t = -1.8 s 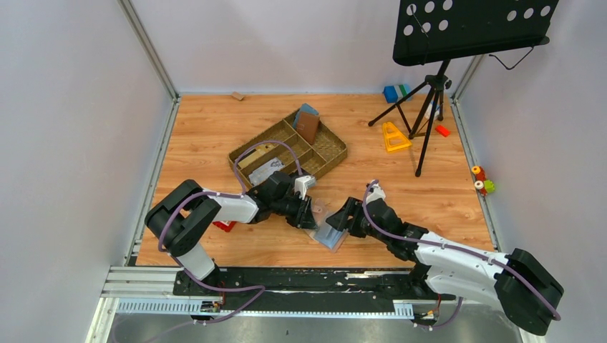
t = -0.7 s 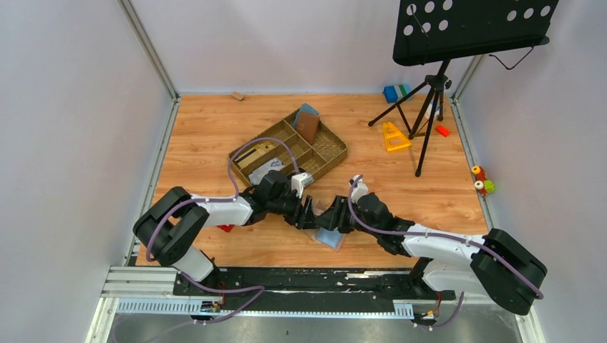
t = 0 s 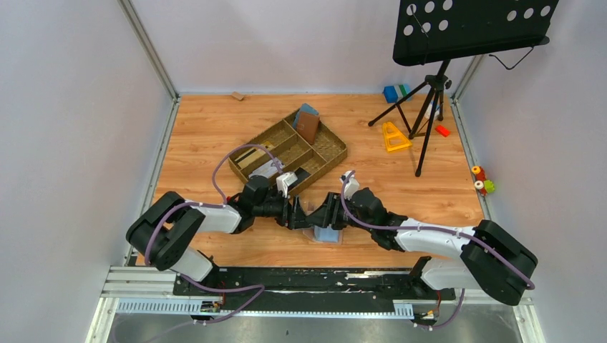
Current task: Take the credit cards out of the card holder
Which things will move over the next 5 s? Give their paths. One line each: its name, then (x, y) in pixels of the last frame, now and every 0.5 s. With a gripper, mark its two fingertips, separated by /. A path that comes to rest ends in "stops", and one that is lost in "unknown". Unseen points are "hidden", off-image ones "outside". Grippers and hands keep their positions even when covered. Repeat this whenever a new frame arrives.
pink card holder with blue sleeves: (322, 229) (322, 228) (321, 226) (320, 226) (318, 226) (317, 226) (317, 226) (316, 227) (313, 228) (310, 230) (309, 230)
robot's right gripper: (307, 217)/(315, 218) (301, 214)/(307, 216) (317, 208)/(326, 210) (336, 219)/(344, 221) (326, 225)/(331, 226) (321, 223)/(327, 224) (319, 223)/(321, 223) (315, 223)/(316, 223) (313, 225)/(314, 225) (309, 227)/(311, 227) (307, 226)/(309, 226)

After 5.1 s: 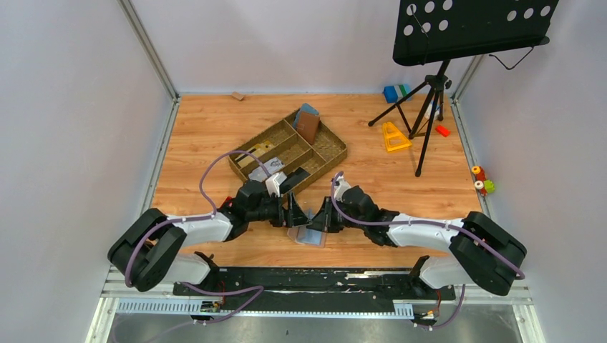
robot's left gripper: (298, 221)/(311, 221) (292, 225)/(306, 228) (290, 229)/(303, 233) (293, 228)/(305, 232) (293, 228)/(304, 232) (294, 229)/(302, 231) (296, 230)/(302, 231) (293, 231)/(300, 232) (291, 235)/(298, 235) stops
robot's right gripper: (307, 225)/(308, 225) (304, 224)/(305, 224) (301, 223)/(303, 223) (299, 222)/(305, 223) (298, 222)/(304, 223) (298, 222)/(304, 222) (300, 222)/(308, 223) (299, 223)/(307, 223) (298, 220)/(306, 221) stops

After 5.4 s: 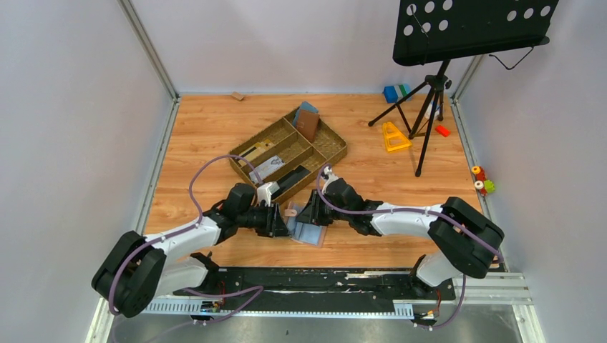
robot's left gripper: (287, 234)/(291, 234) (287, 232)/(291, 233) (287, 232)/(292, 233) (289, 229)/(294, 231) (289, 229)/(294, 231) (287, 228)/(298, 231) (288, 230)/(299, 233) (288, 230)/(301, 233) (292, 229)/(298, 230) (293, 230)/(293, 230) (298, 227)/(298, 227)
robot's right gripper: (297, 218)/(301, 219) (306, 218)/(316, 219) (308, 222)/(314, 222) (304, 223)/(311, 223) (304, 223)/(310, 223) (304, 223)/(310, 223) (303, 223)/(310, 223) (304, 224)/(311, 224) (295, 223)/(302, 223) (305, 226)/(312, 227) (307, 223)/(311, 224)

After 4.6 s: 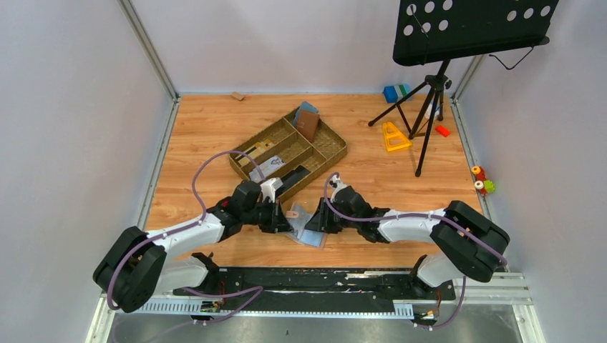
pink card holder with blue sleeves: (306, 226) (306, 222) (306, 218) (305, 215) (300, 225) (294, 237) (284, 233) (274, 227) (273, 226) (273, 226) (279, 221)
white credit card: hidden (306, 218) (312, 216) (320, 213) (330, 195) (314, 165) (293, 152) (273, 137) (267, 148) (262, 162) (262, 165)
robot's left gripper: (293, 230)/(293, 230) (299, 226)/(299, 226) (300, 222)/(300, 222) (299, 218)/(299, 218) (289, 224)/(289, 224) (275, 239)/(275, 239) (268, 237)/(268, 237) (256, 234)/(256, 234) stops
robot's right gripper: (306, 225)/(312, 226) (306, 222)/(310, 223) (311, 218)/(312, 218) (319, 218)/(319, 218) (342, 203)/(342, 204) (317, 168)/(318, 168) (296, 157)/(297, 158) (276, 140)/(277, 140) (270, 146)/(271, 146) (263, 164)/(264, 164) (261, 164)/(269, 167)

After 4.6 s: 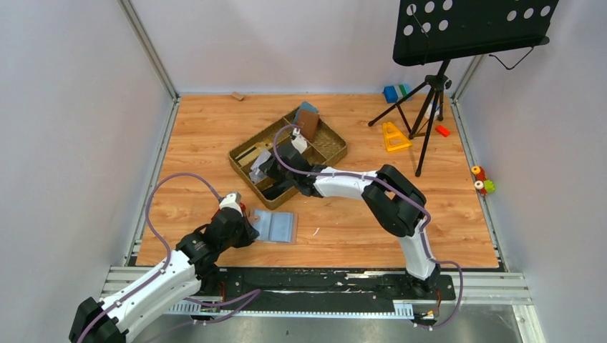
pink card holder with blue sleeves: (273, 226) (280, 220) (287, 214) (294, 208) (297, 205) (297, 207) (298, 208) (298, 210) stops
robot's left gripper: (257, 233)/(257, 233) (260, 235)/(260, 235) (275, 237)/(275, 237) (285, 225)/(285, 225) (295, 205)/(295, 205) (296, 199)/(296, 199) (296, 202)/(296, 202) (295, 206)/(301, 207) (300, 212)/(300, 212) stops
robot's right gripper: (263, 165)/(263, 165) (264, 164)/(271, 167) (296, 183)/(307, 182) (320, 213)/(333, 209) (320, 217)/(333, 214) (322, 207)/(331, 208) (326, 203)/(327, 203) (322, 207)/(322, 207) (316, 215)/(318, 215) stops

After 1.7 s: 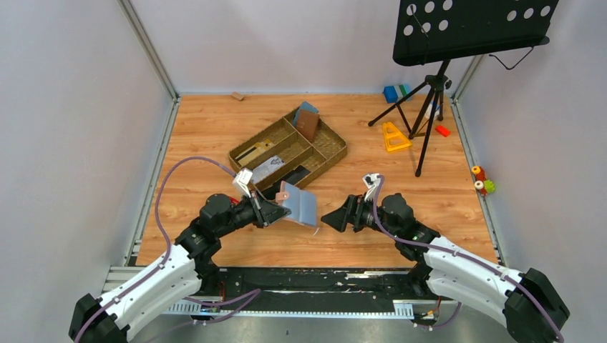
pink card holder with blue sleeves: (297, 205) (297, 206) (298, 207) (298, 209) (298, 210) (299, 212) (299, 213) (299, 214) stops
robot's left gripper: (290, 210)/(290, 210) (296, 201)/(296, 201) (297, 200)/(297, 200) (296, 203)/(296, 203) (297, 209)/(304, 210) (299, 211)/(299, 211) (299, 210)/(299, 210) (301, 213)/(301, 213) stops
robot's right gripper: (322, 218)/(336, 215) (320, 213)/(332, 212) (323, 203)/(326, 205) (326, 202)/(326, 202) (319, 213)/(319, 213) (315, 215)/(318, 214) stops

